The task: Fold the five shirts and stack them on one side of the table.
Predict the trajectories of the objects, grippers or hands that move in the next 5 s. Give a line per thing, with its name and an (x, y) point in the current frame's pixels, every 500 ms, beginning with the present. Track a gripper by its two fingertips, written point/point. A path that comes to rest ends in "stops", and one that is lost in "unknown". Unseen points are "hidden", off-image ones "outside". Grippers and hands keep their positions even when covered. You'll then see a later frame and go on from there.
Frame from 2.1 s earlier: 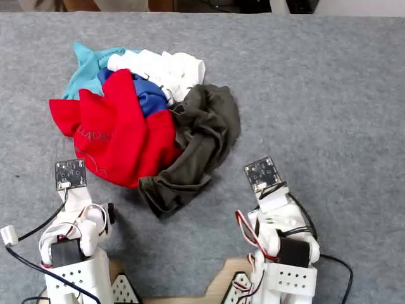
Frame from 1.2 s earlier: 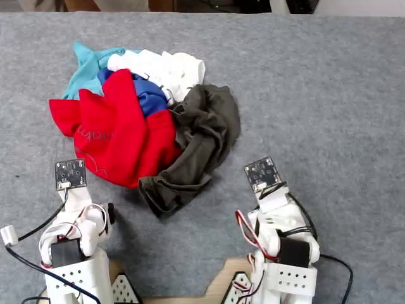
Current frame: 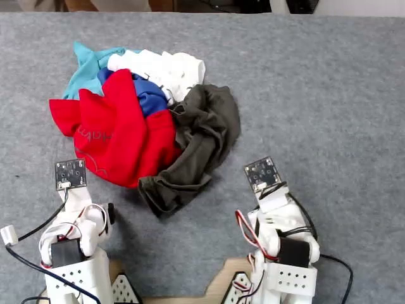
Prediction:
left gripper: (90, 210)/(111, 206) (90, 210)/(115, 205) (90, 210)/(119, 204) (91, 203)/(122, 197) (96, 171)/(125, 166) (101, 139)/(128, 135) (109, 120)/(134, 117) (124, 118)/(151, 116) (130, 116)/(148, 116) (121, 118)/(142, 119) (108, 125)/(144, 125)

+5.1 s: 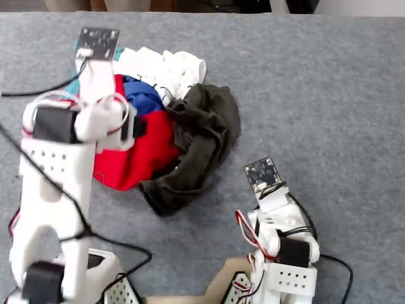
left gripper: (106, 126)/(145, 126) (99, 191)/(137, 192) (93, 187)/(128, 187) (92, 180)/(127, 180) (92, 180)/(127, 180) (92, 179)/(127, 180) (91, 179)/(126, 179) (83, 177)/(118, 175) (70, 174)/(106, 168) (71, 148)/(104, 143) (96, 130)/(119, 128)

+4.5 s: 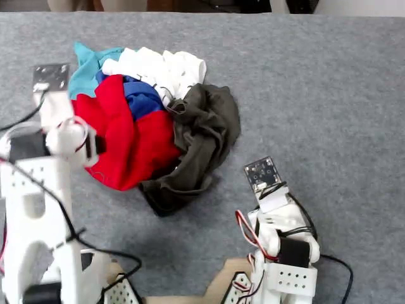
dark olive shirt: (195, 145) (194, 144) (193, 143) (149, 138) (76, 131) (60, 136) (57, 143) (57, 145) (63, 148) (78, 150) (131, 164)
red shirt: (116, 134) (115, 133) (113, 133) (80, 141) (27, 155) (13, 166) (8, 175) (8, 177) (10, 179) (17, 177) (40, 168)
white shirt: (161, 72) (162, 70) (162, 68) (124, 66) (60, 65) (47, 68) (46, 73) (46, 74) (45, 74) (43, 81) (43, 89)
turquoise shirt: (92, 72) (91, 72) (90, 72) (86, 68) (79, 60) (75, 58) (73, 58) (72, 58) (72, 58) (63, 73) (52, 91)
royal blue shirt: (135, 94) (130, 92) (125, 90) hidden hidden hidden hidden hidden hidden hidden hidden
left gripper: (71, 148)/(104, 143) (96, 130)/(119, 128) (121, 113)/(133, 113) outside outside outside outside outside outside (72, 129)/(79, 128) (166, 155)/(181, 163)
right gripper: (258, 212)/(270, 206) (258, 212)/(270, 206) (258, 212)/(270, 206) (258, 212)/(270, 206) (258, 212)/(270, 206) (254, 190)/(268, 182) (249, 164)/(266, 152) (225, 143)/(242, 129) (203, 121)/(224, 107) (222, 102)/(249, 92) (311, 118)/(338, 114)

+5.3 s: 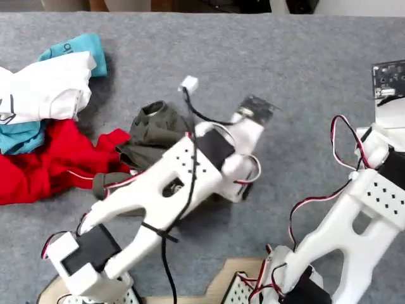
dark olive shirt: (174, 179) (174, 181) (174, 181) (174, 181) (175, 180) (174, 180) (175, 180) (186, 176) (208, 168) (225, 162) (239, 159)
red shirt: (58, 163) (58, 163) (58, 163) (58, 163) (58, 163) (58, 163) (56, 163) (45, 159) (35, 156) (41, 162) (46, 167)
left gripper: (221, 182)/(244, 197) (85, 110)/(119, 104) (18, 165)/(46, 149) (35, 188)/(62, 172) (43, 186)/(71, 171) (57, 169)/(86, 156) (66, 157)/(89, 149) (54, 152)/(63, 147) (54, 138)/(64, 135) (109, 120)/(128, 120) (156, 111)/(179, 113)
right gripper: (361, 139)/(387, 138) (268, 132)/(290, 113) (166, 122)/(185, 103) (163, 127)/(173, 116) (176, 120)/(182, 114) (171, 119)/(178, 114) (174, 120)/(180, 114) (208, 118)/(214, 113) (259, 108)/(267, 105) (287, 99)/(299, 97) (306, 92)/(322, 91)

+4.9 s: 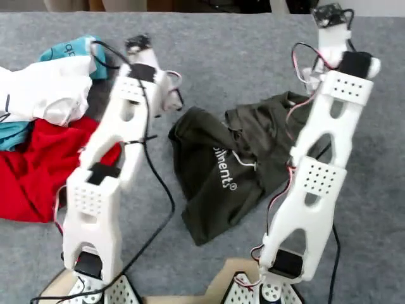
dark olive shirt: (239, 158) (237, 160) (231, 161) (229, 161) (229, 161) (219, 155) (208, 146) (211, 139) (228, 149) (231, 151) (231, 152)
left gripper: (154, 106)/(179, 108) (166, 132)/(180, 134) (158, 149)/(165, 151) (150, 147)/(156, 149) (148, 146)/(155, 148) (124, 135)/(131, 136) (96, 118)/(103, 118) (95, 112)/(102, 112) (120, 124)/(127, 125) (128, 138)/(135, 139) (129, 137)/(136, 138)
right gripper: (309, 92)/(325, 91) (291, 95)/(310, 93) (266, 97)/(286, 91) (218, 118)/(236, 107) (211, 120)/(219, 114) (260, 99)/(266, 95) (315, 68)/(321, 65) (355, 103)/(361, 101) (348, 170)/(352, 166) (345, 183)/(357, 171) (314, 160)/(327, 149)

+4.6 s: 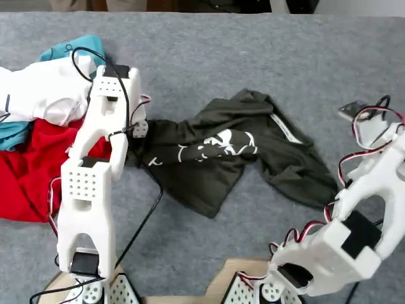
left gripper: (129, 141)/(136, 142) (129, 136)/(136, 137) (130, 131)/(137, 132) (128, 128)/(135, 130) stops
right gripper: (345, 186)/(358, 172) (306, 154)/(319, 144) (267, 123)/(281, 115) (266, 102)/(278, 97) (289, 89)/(298, 86) (284, 91)/(292, 89) (271, 97)/(280, 94) (263, 111)/(273, 111) (274, 109)/(283, 110) (284, 117)/(294, 118) (277, 115)/(286, 116)

